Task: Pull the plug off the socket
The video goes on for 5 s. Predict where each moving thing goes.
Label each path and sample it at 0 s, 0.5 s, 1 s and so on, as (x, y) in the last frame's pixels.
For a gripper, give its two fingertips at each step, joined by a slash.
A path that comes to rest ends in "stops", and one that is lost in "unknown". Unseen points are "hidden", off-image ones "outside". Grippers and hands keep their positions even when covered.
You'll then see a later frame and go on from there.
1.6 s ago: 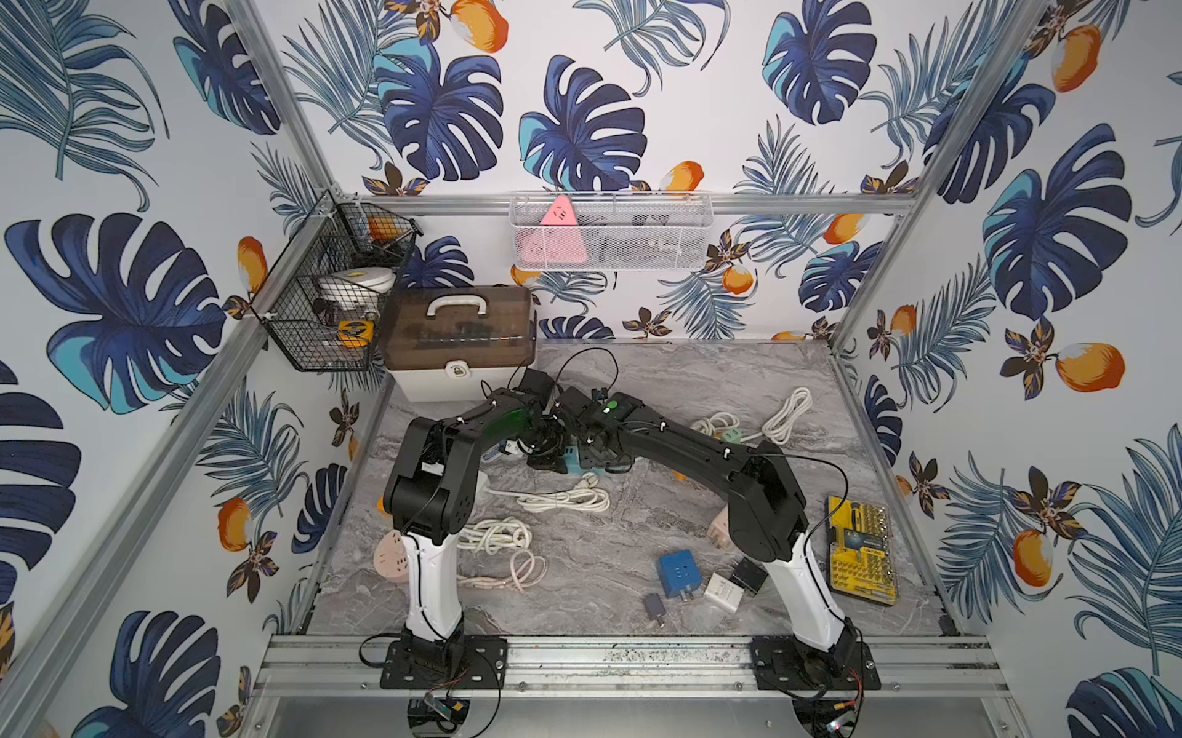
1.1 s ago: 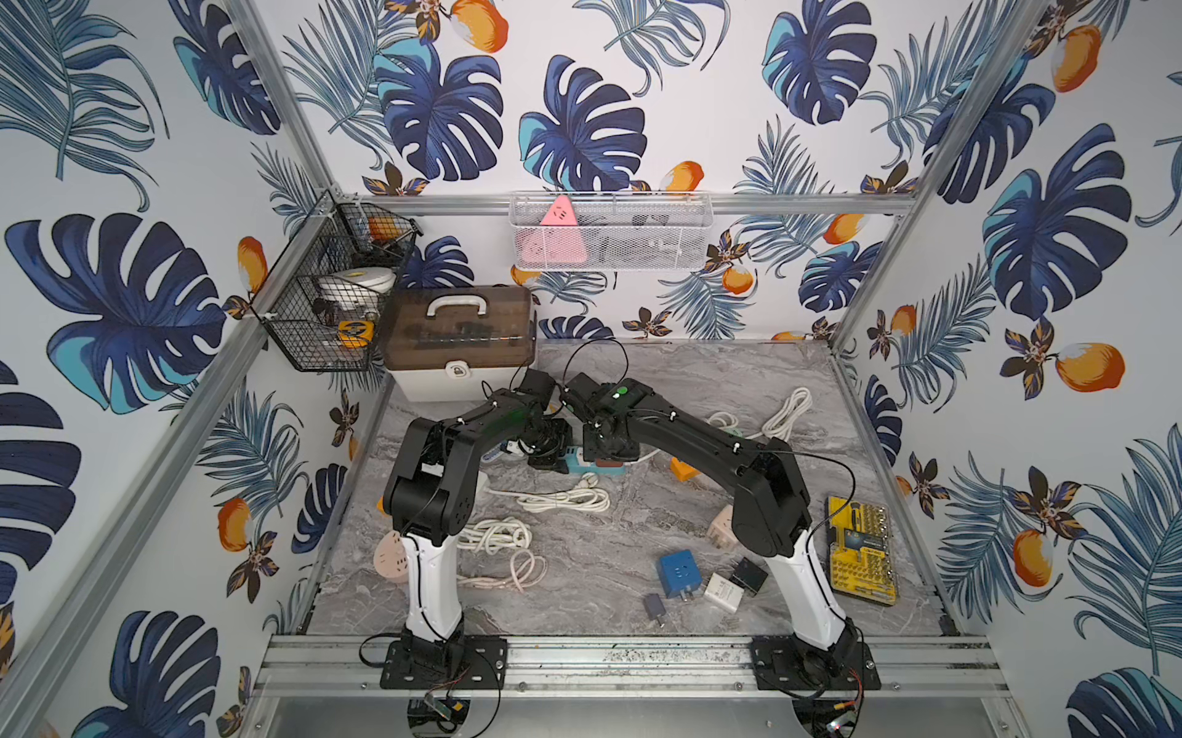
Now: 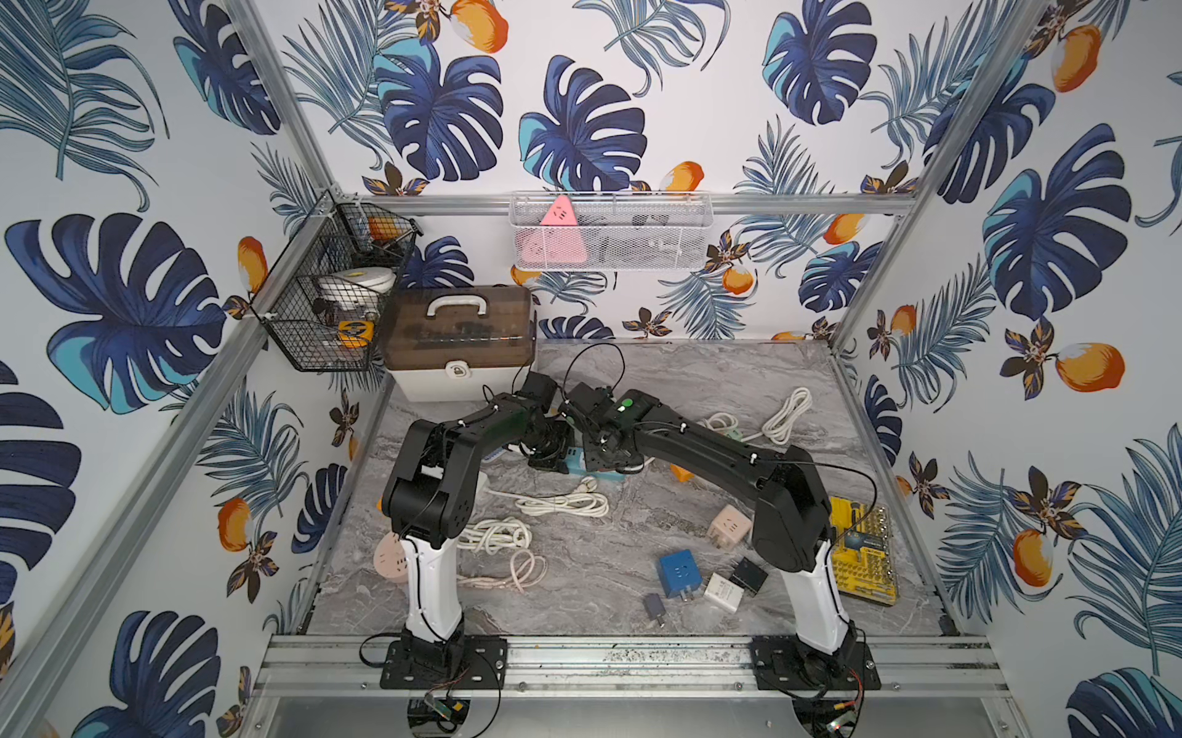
robot's right gripper: (596, 458)/(623, 454) (620, 501)/(650, 502) (604, 561)/(634, 569) (609, 567)/(638, 579) (610, 557)/(647, 575) (604, 525)/(646, 542) (599, 464)/(623, 455) (585, 465)/(596, 447) (579, 468)/(588, 452) (581, 469)/(586, 459) (575, 454)/(580, 443)

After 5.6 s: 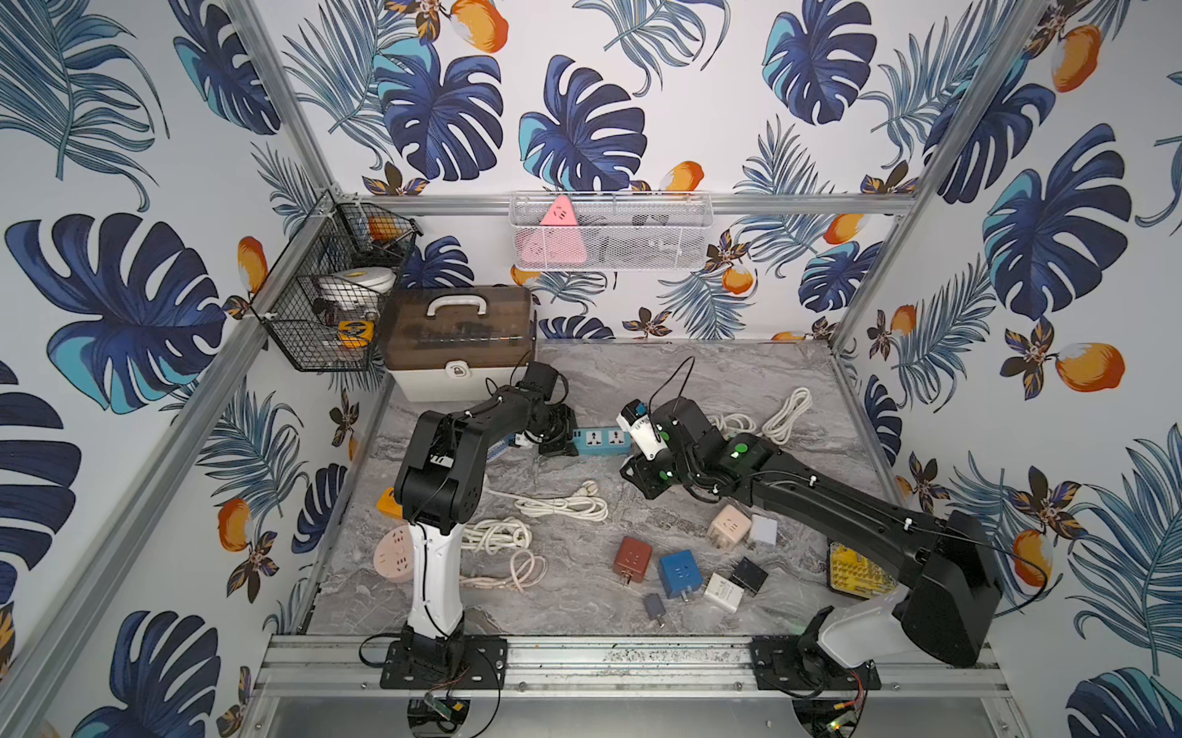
orange power strip: hidden hidden hidden hidden hidden hidden (707, 456) (707, 456) (692, 466) (643, 479) (624, 471)
green cube plug: hidden hidden hidden hidden hidden hidden (733, 439) (733, 439) (716, 453) (667, 469) (648, 464)
yellow cube plug: hidden hidden hidden hidden hidden hidden (715, 448) (715, 448) (698, 459) (647, 473) (626, 466)
robot's left gripper: (576, 453)/(576, 432) (581, 439)/(581, 419) (573, 442)/(576, 404) (565, 450)/(584, 414) (539, 474)/(567, 441) (540, 474)/(571, 443) (578, 477)/(613, 453) (586, 481)/(622, 459) (587, 481)/(623, 458) (549, 462)/(575, 431) (550, 469)/(571, 436)
robot's right gripper: (622, 473)/(631, 466) (657, 510)/(670, 510) (660, 523)/(673, 524) (654, 533)/(666, 535) (649, 548)/(661, 552) (639, 505)/(675, 515) (741, 419)/(778, 429) (731, 432)/(753, 449) (725, 452)/(732, 462) (665, 468)/(670, 479) (646, 464)/(647, 475)

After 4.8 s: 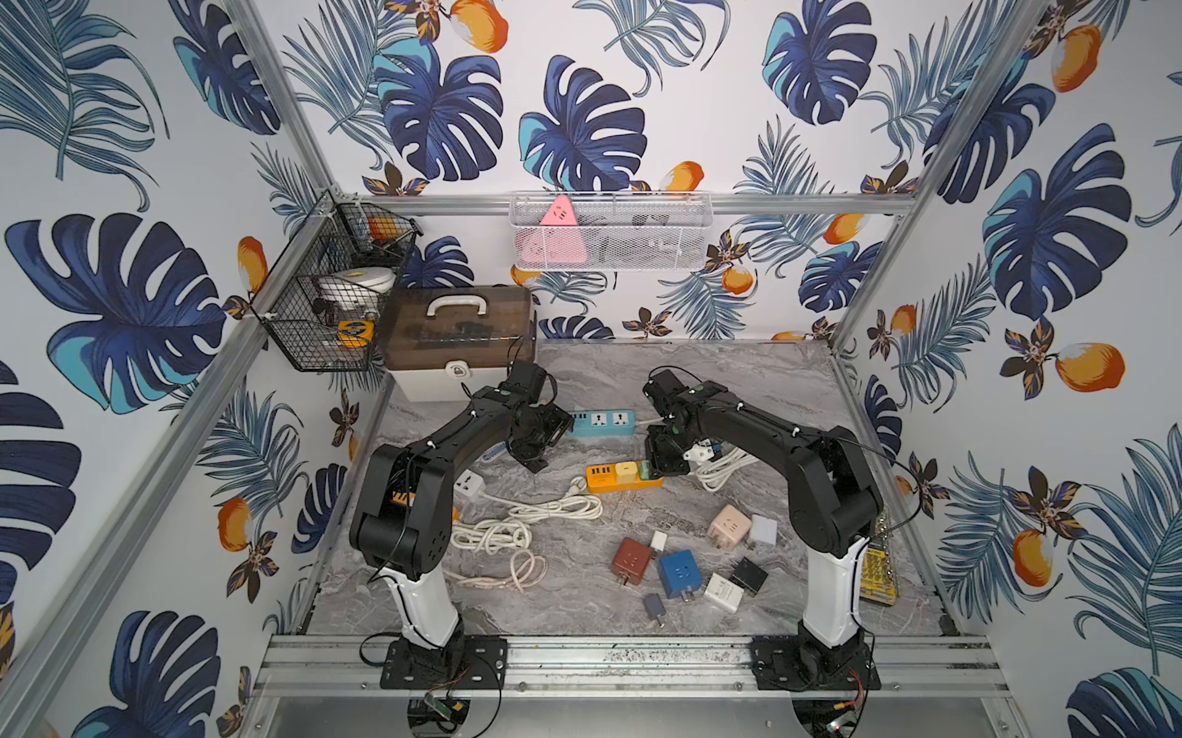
orange power strip: (624, 476) (624, 464) (624, 458) (624, 458) (624, 458) (624, 458) (625, 465) (623, 471) (607, 472) (587, 476) (585, 477)
green cube plug: (648, 469) (648, 458) (648, 452) (648, 452) (648, 452) (648, 452) (648, 462) (645, 471) (628, 472) (606, 474) hidden
yellow cube plug: (626, 470) (625, 459) (624, 452) (624, 452) (624, 452) (624, 452) (623, 459) (619, 465) (603, 467) (580, 470) (577, 472)
robot's left gripper: (548, 462)/(571, 429) (554, 474)/(574, 439) (575, 472)/(592, 436) (588, 474)/(601, 438) (595, 478)/(605, 444) (602, 475)/(611, 437) (602, 478)/(609, 450) (600, 477)/(605, 457) (584, 477)/(589, 457) (562, 481)/(568, 461) (555, 482)/(561, 461)
robot's right gripper: (649, 467)/(651, 478) (648, 452)/(649, 465) (651, 409)/(656, 441) (678, 391)/(703, 410) (691, 415)/(723, 409) (690, 427)/(726, 418) (691, 446)/(724, 433) (677, 465)/(703, 447) (668, 475)/(691, 454) (632, 486)/(647, 463) (600, 485)/(611, 463)

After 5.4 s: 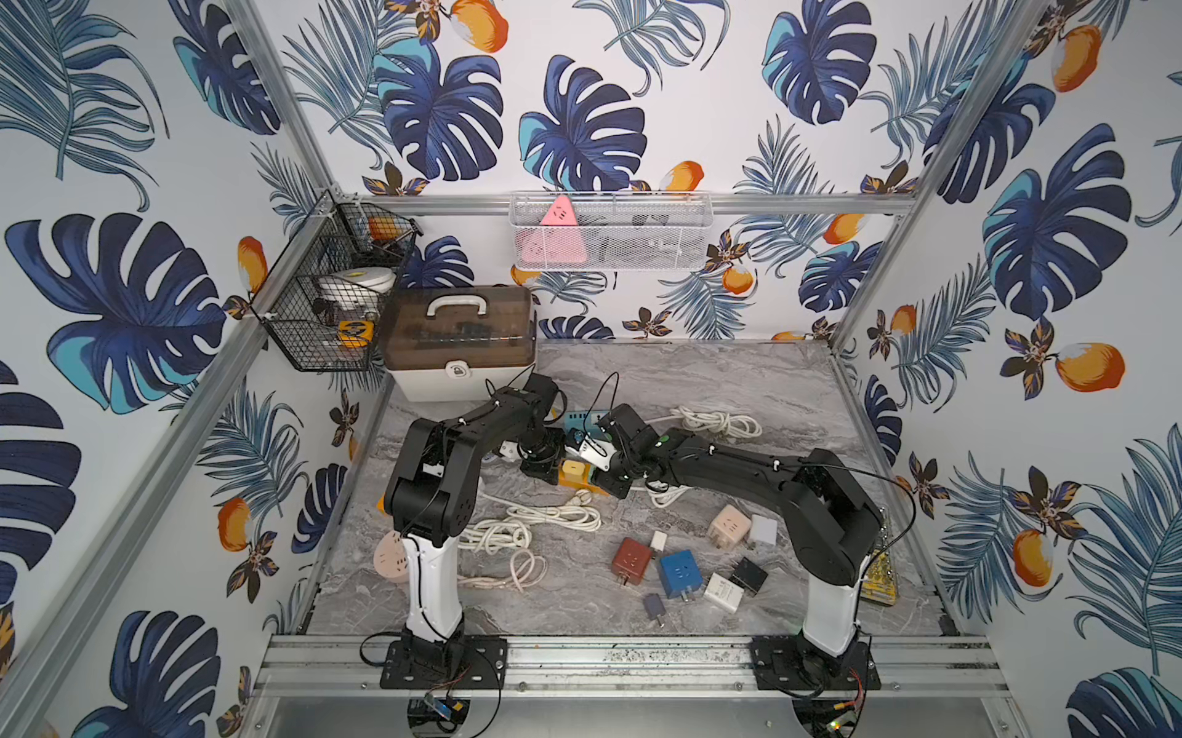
robot's right gripper: (593, 482)/(601, 465) (594, 484)/(597, 473) (592, 483)/(596, 471) (600, 486)/(605, 476) (618, 511)/(627, 507) (619, 517)/(628, 517) (618, 509)/(641, 507) (621, 487)/(643, 477) (579, 490)/(595, 468) (576, 492)/(589, 468) (575, 485)/(580, 476)

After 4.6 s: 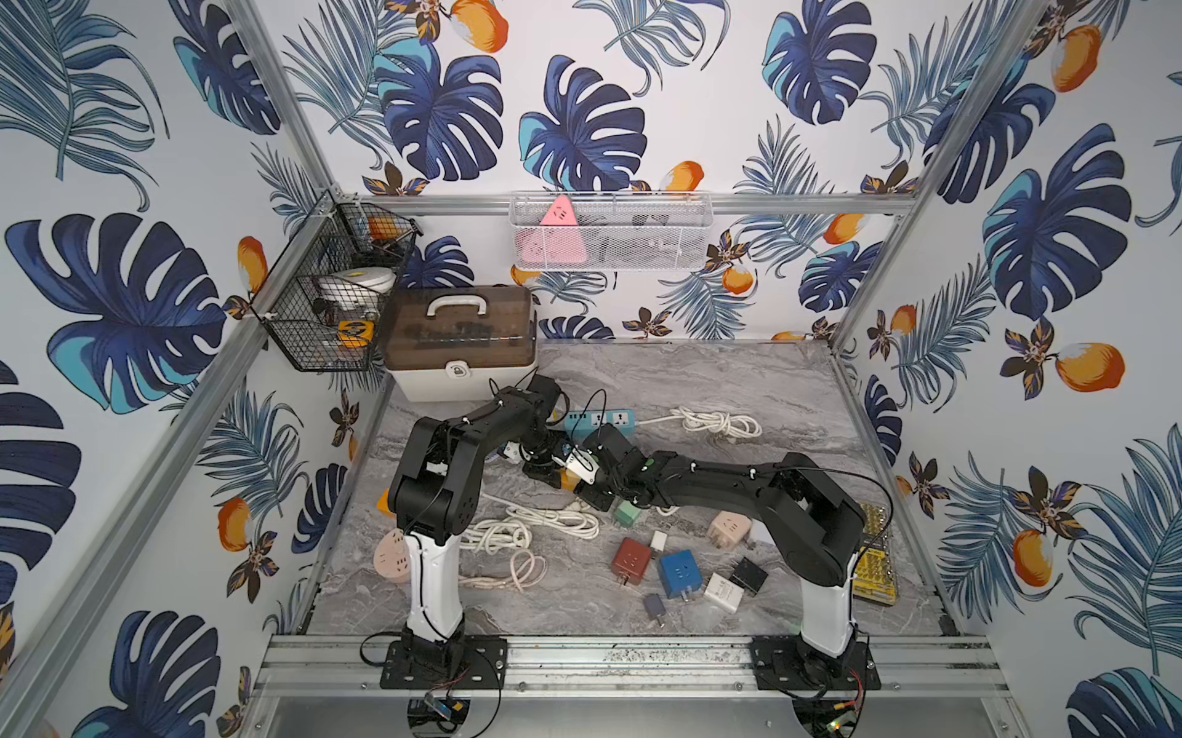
yellow cube plug: (576, 474) (576, 475) (576, 473) (581, 466) (585, 499) (585, 565) stops
robot's left gripper: (560, 486)/(568, 466) (560, 486)/(569, 466) (564, 490)/(573, 470) (565, 491)/(573, 471) (566, 489)/(574, 469) (566, 486)/(574, 466) (566, 486)/(574, 466) (566, 485)/(574, 465) (564, 483)/(573, 463) (555, 473)/(570, 436) (525, 433)/(556, 395)
robot's right gripper: (576, 491)/(588, 470) (574, 486)/(581, 475) (580, 488)/(585, 476) (575, 477)/(581, 467) (589, 506)/(597, 499) (582, 572)/(592, 566) (585, 582)/(597, 576) (578, 572)/(604, 559) (594, 520)/(627, 503) (666, 442)/(715, 441) (732, 410)/(785, 424)

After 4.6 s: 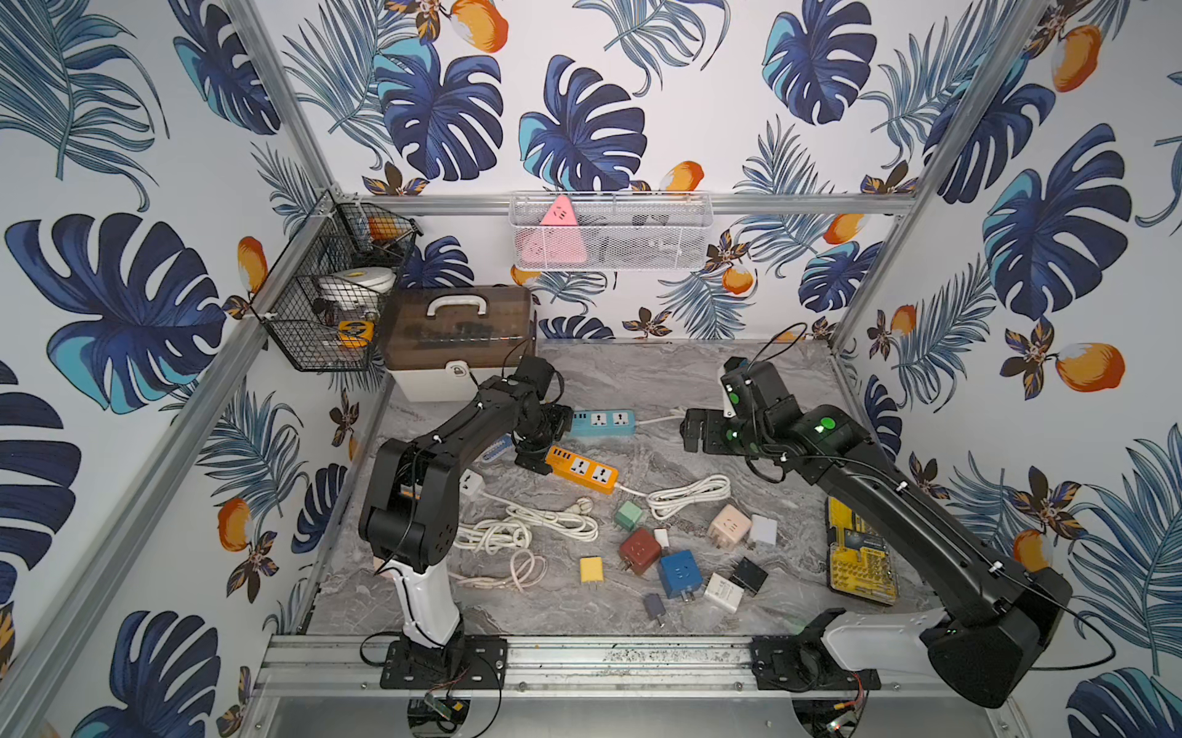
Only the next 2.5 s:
robot's left gripper: (552, 469)/(569, 429) (516, 430)/(551, 396) (443, 460)/(494, 448) (446, 461)/(493, 455) (454, 453)/(499, 449) (464, 442)/(508, 441)
robot's right gripper: (682, 428)/(732, 431) (743, 408)/(798, 422) (767, 448)/(821, 456) (743, 454)/(791, 456) (737, 449)/(782, 450) (735, 436)/(779, 437)

